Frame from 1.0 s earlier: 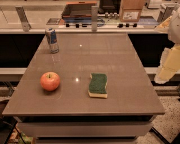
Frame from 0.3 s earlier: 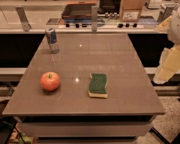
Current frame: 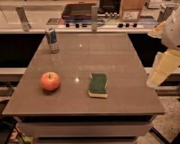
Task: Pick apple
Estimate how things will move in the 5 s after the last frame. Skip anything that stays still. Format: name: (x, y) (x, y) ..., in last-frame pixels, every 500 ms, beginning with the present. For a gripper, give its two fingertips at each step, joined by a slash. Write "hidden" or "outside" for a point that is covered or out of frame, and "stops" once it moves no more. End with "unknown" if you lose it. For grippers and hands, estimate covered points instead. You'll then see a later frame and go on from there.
robot gripper: (150, 85)/(148, 34) (127, 90)/(132, 44) (109, 92)/(118, 49) (96, 92)/(108, 51) (91, 91)/(103, 50) (84, 91)/(96, 49) (70, 92)/(84, 50) (58, 92)/(73, 52) (49, 90)/(64, 53) (44, 91)/(59, 56) (40, 95)/(56, 59)

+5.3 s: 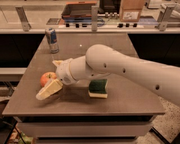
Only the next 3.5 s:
red apple: (50, 81) (50, 81) (50, 81) (49, 81) (49, 81) (48, 79) (46, 72) (45, 66)
robot gripper: (38, 97)/(53, 62) (38, 95)/(51, 65) (38, 92)/(48, 68) (38, 89)/(46, 70) (37, 89)/(45, 71) (37, 86)/(44, 69) (35, 79)/(42, 63) (34, 73)/(41, 56)

